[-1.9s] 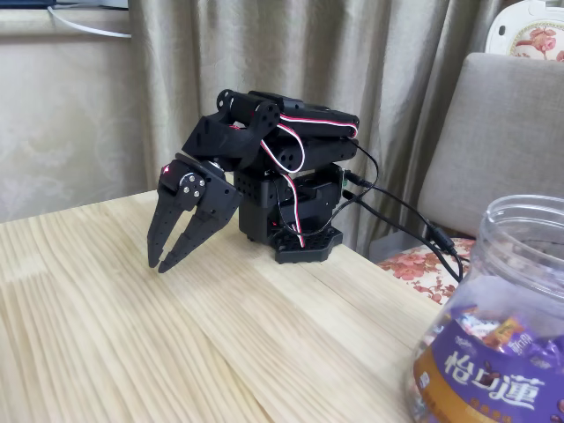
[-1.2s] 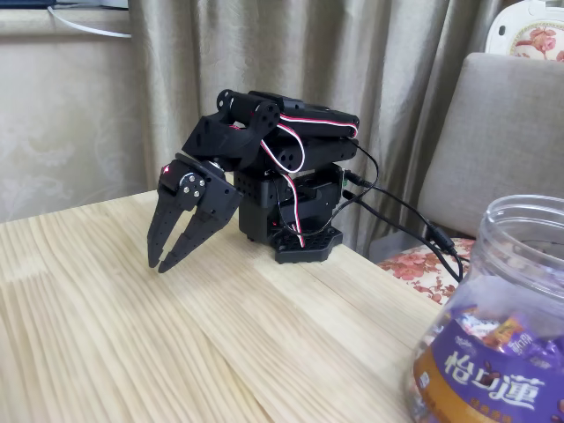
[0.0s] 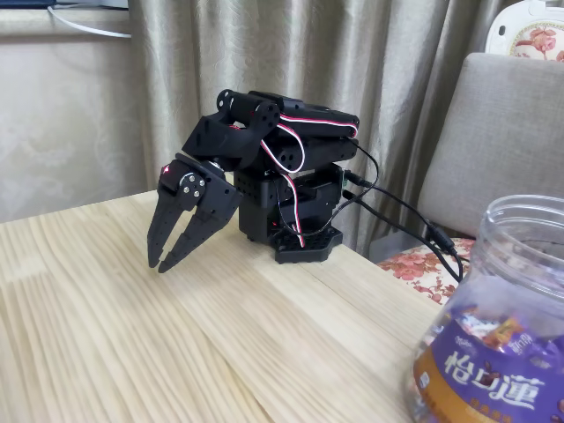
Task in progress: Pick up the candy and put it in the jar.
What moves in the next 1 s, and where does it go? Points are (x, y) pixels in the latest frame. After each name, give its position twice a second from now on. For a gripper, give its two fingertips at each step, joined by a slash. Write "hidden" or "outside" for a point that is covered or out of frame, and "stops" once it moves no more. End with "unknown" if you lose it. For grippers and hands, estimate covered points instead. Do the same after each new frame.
black robot gripper: (152, 266)/(160, 271) (126, 263)/(130, 267) (121, 244)/(123, 248)

